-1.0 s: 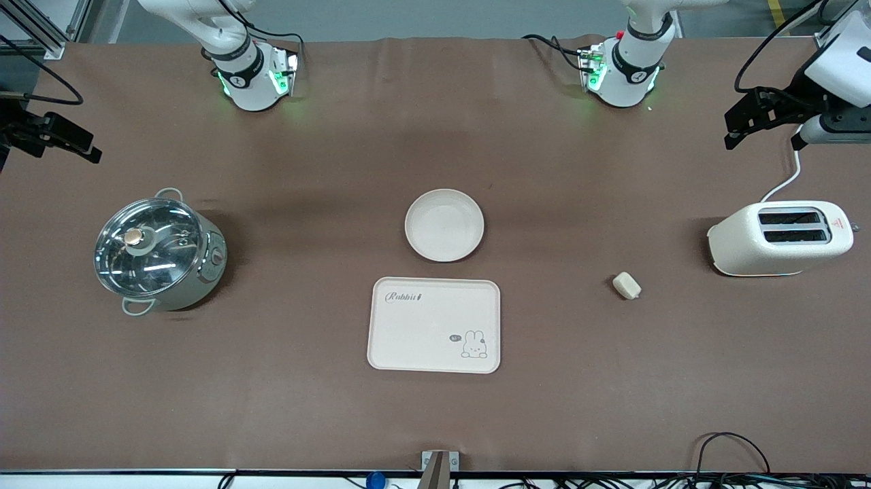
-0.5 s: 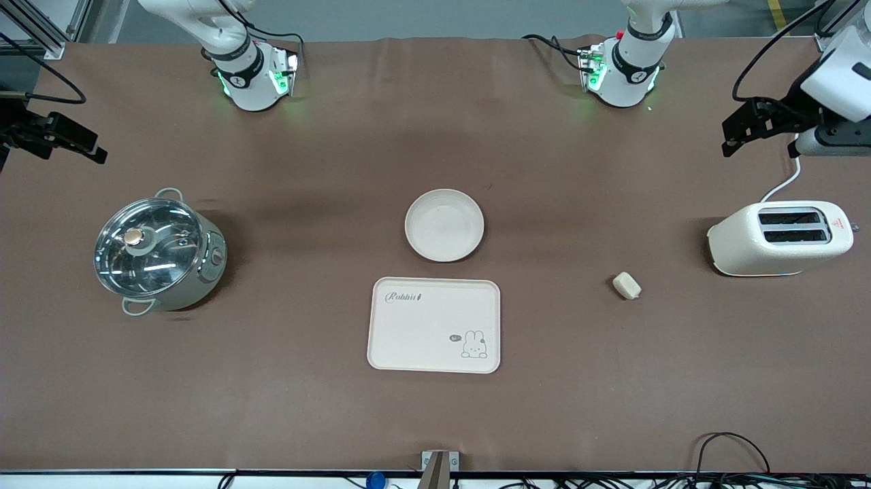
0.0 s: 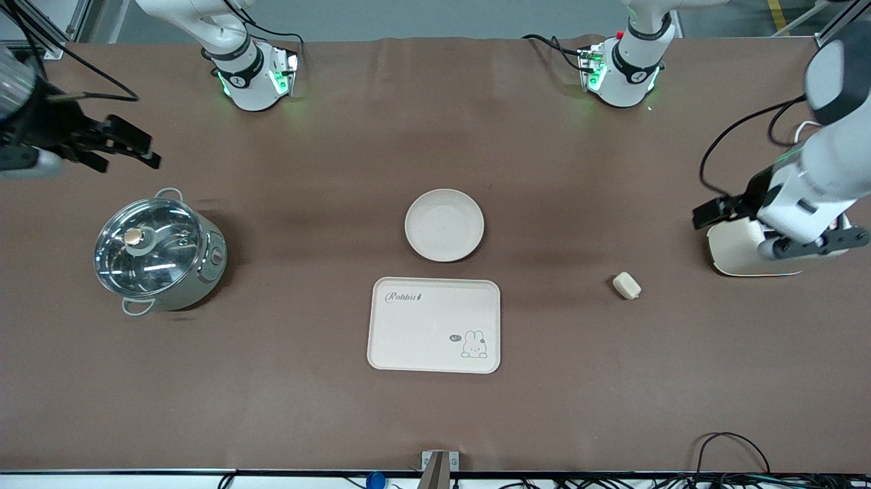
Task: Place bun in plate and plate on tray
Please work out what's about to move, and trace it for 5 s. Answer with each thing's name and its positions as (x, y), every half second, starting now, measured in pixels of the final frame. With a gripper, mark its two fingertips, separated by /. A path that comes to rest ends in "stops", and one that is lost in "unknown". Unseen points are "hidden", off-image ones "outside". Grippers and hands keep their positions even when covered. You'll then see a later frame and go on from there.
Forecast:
small white bun: (626, 285) (626, 285) (626, 285) (620, 284) (591, 274) (525, 246) hidden hidden hidden hidden (458, 251)
robot's left gripper: (698, 223)/(748, 216) (648, 278)/(683, 264) (607, 295)/(636, 279) (613, 295)/(631, 284) (586, 279)/(594, 273) (521, 249)/(529, 243) (483, 243)/(491, 235) (452, 239)/(463, 227) (446, 250)/(469, 223) (533, 295)/(566, 269) (648, 281)/(697, 265)
robot's right gripper: (108, 168)/(157, 164) (214, 216)/(253, 211) (328, 262)/(360, 261) (388, 250)/(418, 247) (384, 242)/(415, 239) (390, 232)/(421, 228) (394, 228)/(425, 223) (394, 228)/(425, 223) (402, 224)/(431, 219) (410, 226)/(425, 223) (419, 228)/(420, 228)

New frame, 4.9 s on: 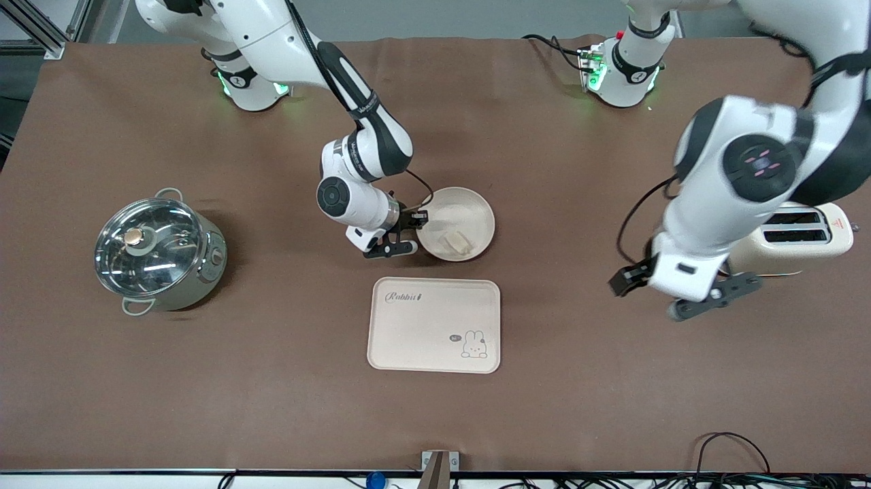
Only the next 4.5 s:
small white bun: (457, 242) (457, 280) (427, 342) stops
round white plate: (456, 224) (458, 262) (429, 322) stops
robot's left gripper: (623, 291)/(667, 272) (695, 247)/(753, 237) (772, 178)/(835, 175) (756, 152)/(818, 151) (754, 152)/(816, 151) (738, 149)/(800, 150) (725, 155)/(785, 157) (725, 152)/(786, 154) stops
robot's right gripper: (418, 226)/(419, 226) (417, 262)/(419, 262) (390, 320)/(392, 320) (386, 323)/(395, 323) (373, 327)/(404, 326) (284, 318)/(318, 315) (97, 258)/(146, 251) (20, 192)/(72, 190) (0, 172)/(57, 167) (5, 155)/(61, 150)

